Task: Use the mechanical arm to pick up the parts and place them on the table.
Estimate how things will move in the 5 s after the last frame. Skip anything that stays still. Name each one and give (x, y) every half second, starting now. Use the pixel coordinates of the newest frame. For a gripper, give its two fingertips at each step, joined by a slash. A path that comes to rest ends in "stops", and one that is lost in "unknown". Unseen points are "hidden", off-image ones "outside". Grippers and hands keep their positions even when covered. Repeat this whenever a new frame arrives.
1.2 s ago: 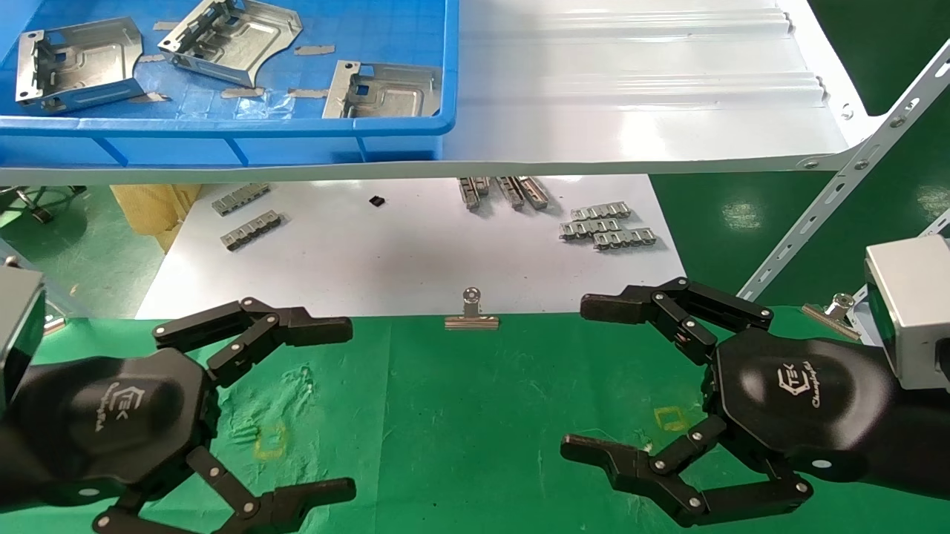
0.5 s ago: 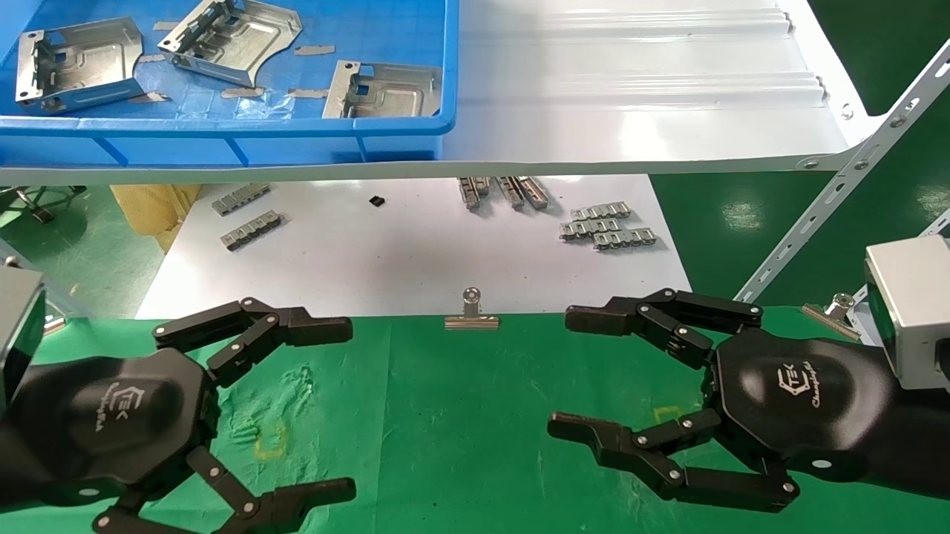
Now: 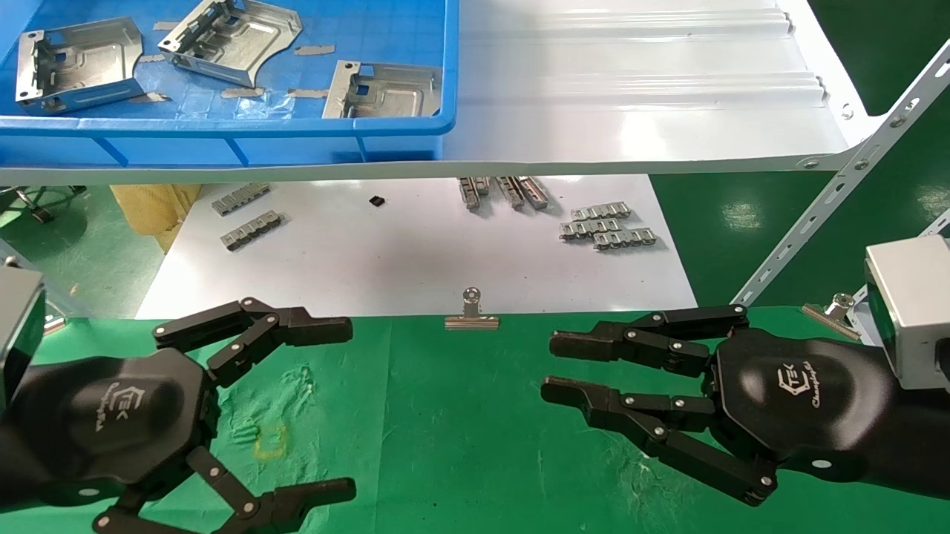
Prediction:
stamped silver metal bracket: (233, 39) (233, 39) (233, 39) (233, 39) (233, 39) (229, 38) (231, 30) (275, 20) (344, 126) (324, 294) (270, 425)
robot's left gripper: (335, 482)/(334, 350) (335, 366)/(321, 256) (322, 81)/(280, 22) (228, 5)/outside (224, 27)/outside (204, 21)/(167, 3) outside outside (313, 62)/(308, 49) (314, 265)/(313, 252) (277, 389)/(279, 378)
robot's right gripper: (549, 394)/(556, 336) (547, 371)/(549, 356) (547, 367)/(548, 360) (547, 367)/(548, 360) (547, 376)/(550, 351) (552, 407)/(561, 326) (564, 436)/(576, 309) (569, 444)/(582, 304) stops

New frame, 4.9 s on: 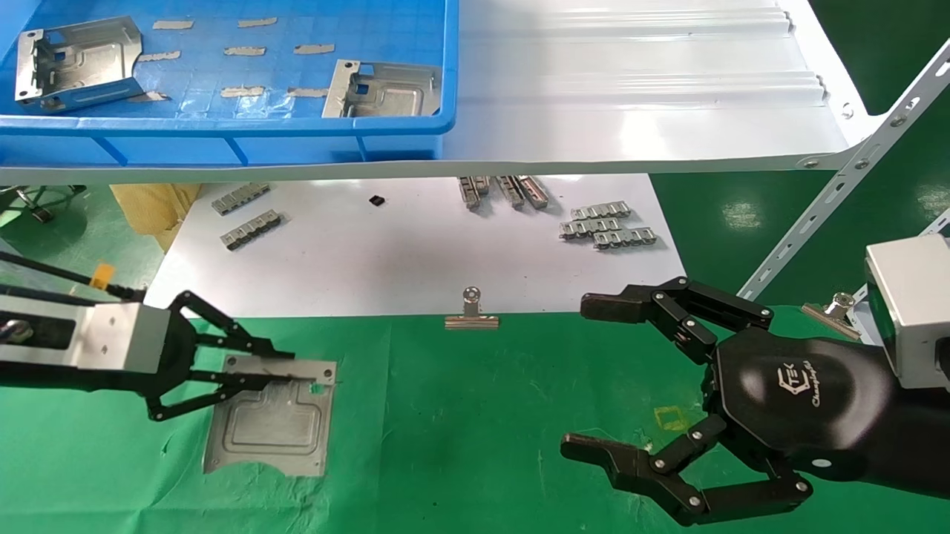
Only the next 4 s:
stamped silver metal bracket: (272, 415) (266, 464) (272, 472) stops
robot's left gripper: (282, 374)/(283, 362) (272, 420)/(275, 409) (277, 391)/(278, 373) (278, 365)/(275, 321) (277, 381)/(273, 314) (308, 388)/(300, 312) (331, 396)/(322, 312) (340, 419)/(332, 319) (337, 474)/(335, 346)

